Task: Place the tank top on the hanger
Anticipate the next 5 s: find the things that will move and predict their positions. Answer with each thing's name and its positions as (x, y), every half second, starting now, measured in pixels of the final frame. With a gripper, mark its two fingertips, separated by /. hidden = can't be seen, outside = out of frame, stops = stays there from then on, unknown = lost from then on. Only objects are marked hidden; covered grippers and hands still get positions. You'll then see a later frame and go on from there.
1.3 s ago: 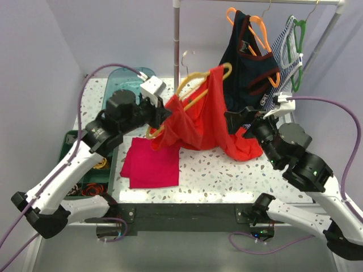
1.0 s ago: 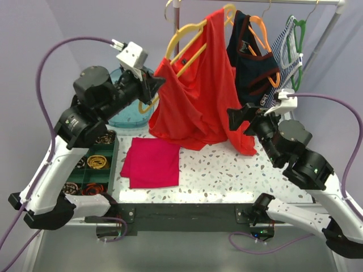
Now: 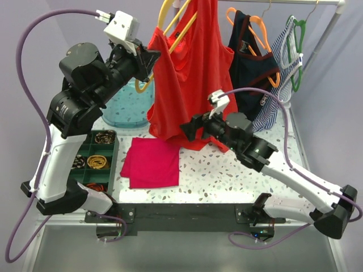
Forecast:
red tank top: (193, 82) (192, 80) (190, 77) (190, 68) (191, 62) (193, 78) (195, 87) (197, 85) (197, 82) (199, 81) (200, 80)
yellow hanger: (176, 27) (172, 25) (165, 26) (163, 25) (165, 29) (179, 48) (190, 55) (197, 50) (198, 43) (200, 39) (202, 39)
robot's left gripper: (158, 50)/(159, 50) (155, 49)/(156, 49) (147, 52)/(148, 52) (141, 52)/(142, 52) (146, 56)/(147, 56) (165, 72)/(165, 72) (170, 77)/(170, 77) (186, 65)/(187, 65) (187, 56)/(187, 57) (189, 54)/(190, 54) (193, 54)/(193, 54)
robot's right gripper: (180, 126)/(197, 116) (146, 157)/(158, 145) (155, 126)/(170, 123) (172, 91)/(190, 92) (181, 81)/(200, 82) (180, 103)/(196, 103) (179, 108)/(195, 109) (179, 112)/(195, 113) (177, 110)/(194, 110) (175, 116)/(192, 116) (176, 116)/(193, 115)

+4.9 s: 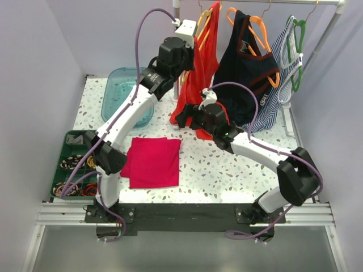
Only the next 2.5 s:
red tank top: (200, 80) (200, 80) (200, 81) (201, 81) (197, 89) (198, 92)
yellow hanger: (202, 39) (203, 39) (205, 39) (206, 39) (200, 46) (199, 47)
robot's left gripper: (192, 54)/(192, 54) (194, 54)/(195, 55) (196, 54)/(196, 54) (198, 54)/(198, 54) (185, 46)/(203, 49) (147, 71)/(170, 75)
robot's right gripper: (176, 117)/(192, 117) (179, 117)/(195, 115) (180, 116)/(197, 114) (182, 117)/(200, 115) (185, 116)/(203, 114) (197, 119)/(215, 116)

